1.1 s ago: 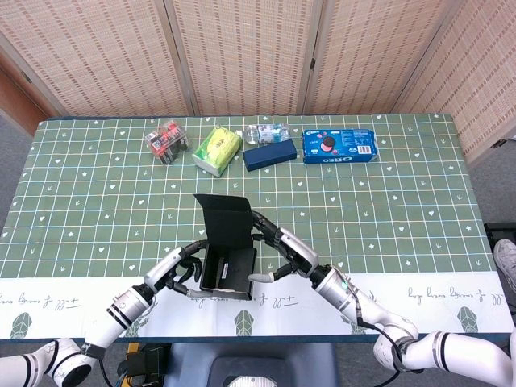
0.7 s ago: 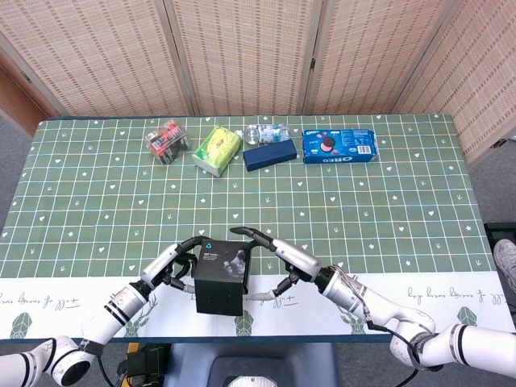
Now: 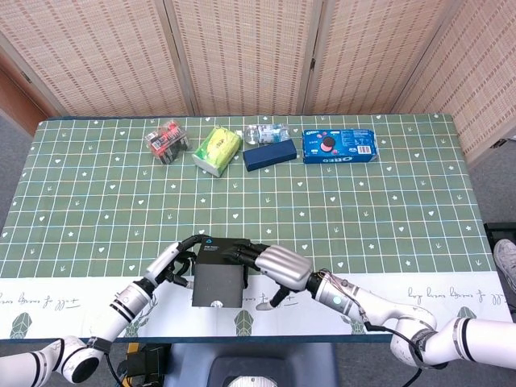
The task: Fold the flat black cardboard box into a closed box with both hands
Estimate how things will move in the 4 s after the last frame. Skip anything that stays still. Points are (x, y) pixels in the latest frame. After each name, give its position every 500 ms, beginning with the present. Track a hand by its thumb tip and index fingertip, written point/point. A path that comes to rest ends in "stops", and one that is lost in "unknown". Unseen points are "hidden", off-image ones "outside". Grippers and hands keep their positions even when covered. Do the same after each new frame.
black cardboard box: (220, 272) (227, 269) (230, 267) (233, 267) (235, 268) (234, 265) (232, 260) (234, 264) (234, 264)
left robot hand: (196, 285)/(210, 237) (206, 283)/(212, 237) (209, 282)/(212, 237) (214, 286)/(213, 237) (210, 291)/(210, 237) (202, 286)/(201, 233) (194, 276)/(191, 223) (182, 269)/(177, 213) (135, 260)/(130, 202)
right robot hand: (256, 307)/(222, 253) (253, 303)/(223, 251) (250, 298)/(217, 249) (249, 290)/(218, 247) (253, 286)/(221, 249) (253, 283)/(223, 254) (249, 278)/(227, 258) (267, 276)/(245, 248) (335, 252)/(324, 219)

